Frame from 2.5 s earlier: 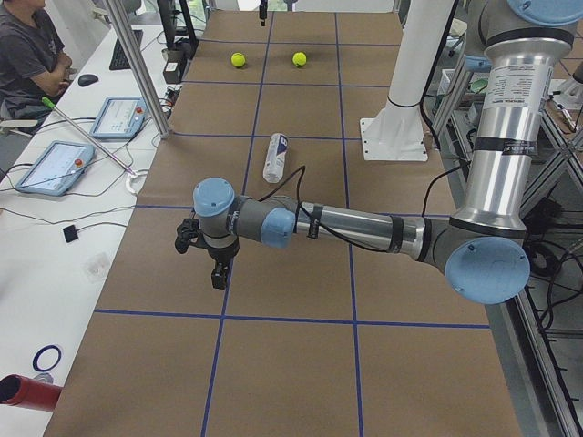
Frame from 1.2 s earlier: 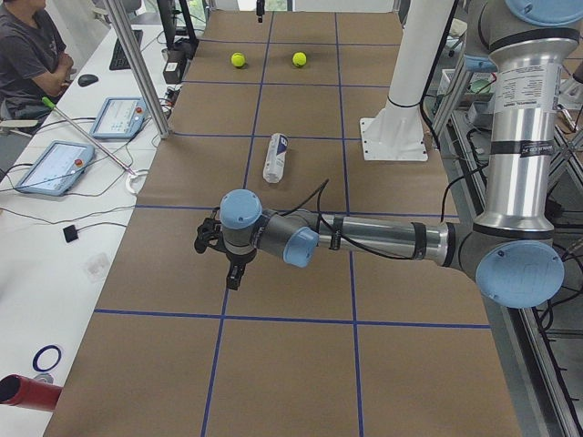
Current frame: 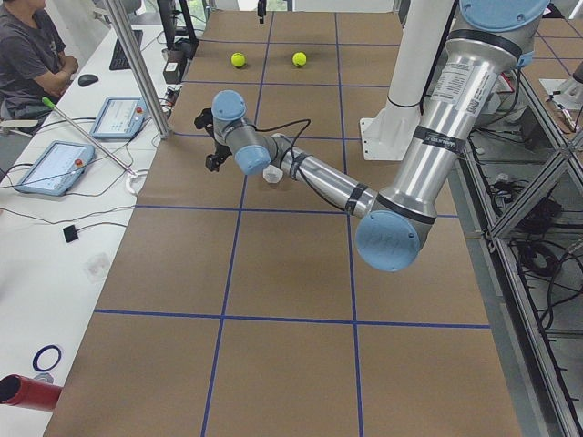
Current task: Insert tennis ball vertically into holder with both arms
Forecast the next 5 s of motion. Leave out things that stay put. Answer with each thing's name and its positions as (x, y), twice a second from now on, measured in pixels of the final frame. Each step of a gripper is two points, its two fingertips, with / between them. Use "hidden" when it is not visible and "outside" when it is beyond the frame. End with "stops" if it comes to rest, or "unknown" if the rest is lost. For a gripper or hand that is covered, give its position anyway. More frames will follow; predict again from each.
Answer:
robot's left gripper: (217, 169)/(238, 154) (238, 138)/(259, 129) (257, 125)/(278, 122) (268, 119)/(289, 120) (271, 125)/(291, 130) (269, 129)/(289, 134) (265, 132)/(285, 138) (265, 137)/(285, 142) (265, 140)/(284, 145) stops
robot's right gripper: (263, 24)/(265, 16) (263, 24)/(265, 16) (265, 29)/(266, 22) (268, 31)/(268, 24) (271, 33)/(270, 26) stops

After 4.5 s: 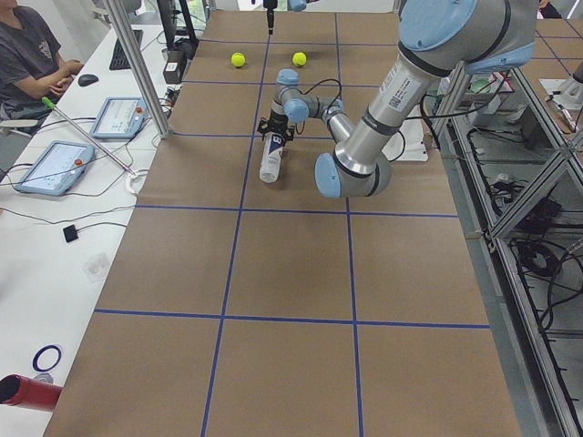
clear tennis ball can: (271, 157) (271, 156) (269, 148) (265, 128) (262, 109) (264, 98) (269, 98) (272, 99) (272, 101) stops
robot's left gripper: (264, 141)/(283, 147) (264, 142)/(282, 147) (263, 138)/(280, 143) (254, 115)/(271, 120) (249, 80)/(266, 81) (249, 73)/(266, 70) (257, 74)/(272, 69) (259, 81)/(275, 76) stops
robot's right gripper: (271, 34)/(270, 28) (271, 35)/(270, 28) (271, 35)/(270, 28) (270, 35)/(269, 28) (270, 37)/(268, 30) (269, 41)/(268, 35) (274, 44)/(273, 38) (293, 51)/(292, 45) (301, 56)/(300, 50) (300, 61)/(299, 54) (301, 63)/(299, 56)

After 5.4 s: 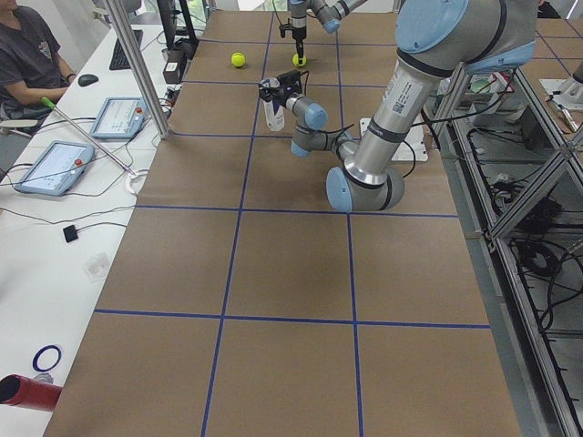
yellow tennis ball: (299, 59) (295, 60) (281, 55) (276, 55) (273, 56) (271, 60) (271, 67) (272, 74) (274, 78) (276, 84) (275, 94)
robot's right gripper: (301, 64)/(299, 58) (298, 64)/(297, 59) (283, 61)/(283, 56) (271, 55)/(273, 51) (270, 59)/(274, 55) (271, 65)/(275, 62) (269, 73)/(274, 69) (271, 80)/(275, 76) (274, 86)/(279, 82) stops

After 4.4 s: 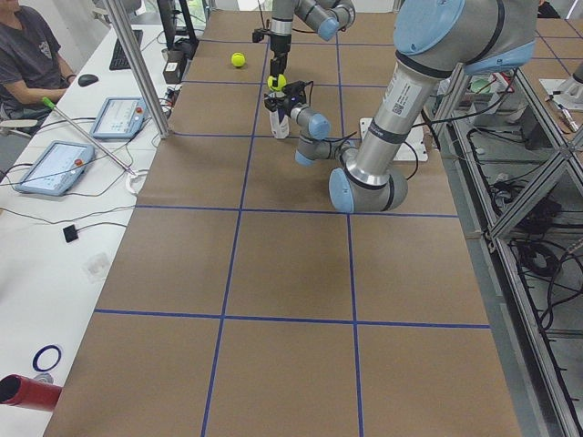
yellow tennis ball: (276, 82) (275, 92) (277, 106) (279, 120) (281, 128) stops
robot's right gripper: (275, 88)/(280, 83) (275, 88)/(280, 83) (274, 86)/(280, 80) (274, 85)/(280, 79) (272, 82)/(278, 76) (267, 69)/(273, 62) (252, 53)/(257, 45) (239, 50)/(244, 41) (232, 51)/(236, 41) (232, 57)/(236, 47) (237, 64)/(240, 54)

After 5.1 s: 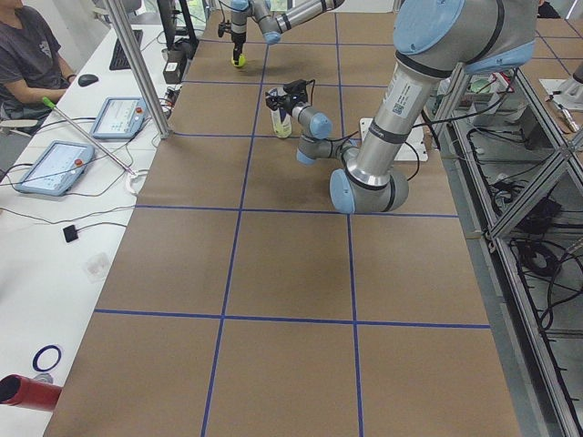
yellow tennis ball: (238, 60) (241, 57) (245, 53) (253, 56) (265, 65) (274, 73) (276, 82) (278, 95) hidden hidden hidden
robot's left gripper: (266, 94)/(283, 88) (266, 94)/(283, 88) (266, 94)/(283, 88) (267, 94)/(284, 87) (267, 94)/(284, 88) (267, 94)/(284, 88) (267, 94)/(284, 88) (267, 94)/(284, 88) (267, 93)/(284, 87) (269, 89)/(288, 81) (256, 109)/(274, 99)
robot's right gripper: (237, 64)/(240, 54) (238, 65)/(240, 57) (236, 58)/(239, 51) (258, 61)/(264, 56) (268, 70)/(274, 66) (271, 78)/(278, 74) (274, 85)/(280, 80) (275, 87)/(282, 81) (274, 86)/(283, 79) (268, 75)/(278, 69) (265, 66)/(272, 58)

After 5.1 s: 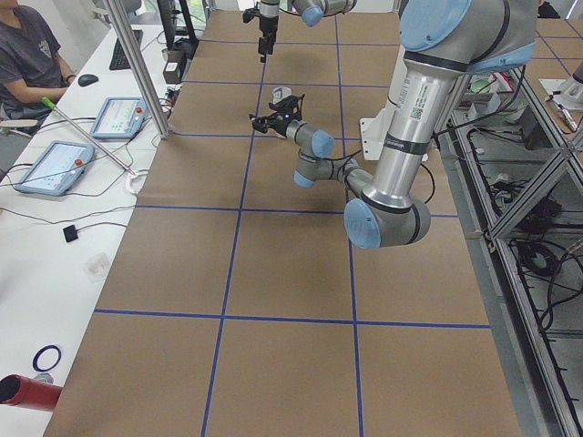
robot's left gripper: (251, 115)/(269, 105) (221, 164)/(236, 148) (197, 217)/(208, 198) (196, 240)/(202, 216) (207, 259)/(213, 232) (213, 271)/(219, 243) (217, 270)/(220, 240) (219, 271)/(222, 242) (215, 281)/(220, 251) (217, 290)/(223, 260) (220, 290)/(225, 260)
robot's right gripper: (264, 64)/(270, 56) (261, 48)/(265, 39) (264, 37)/(266, 27) (268, 33)/(269, 22) stops

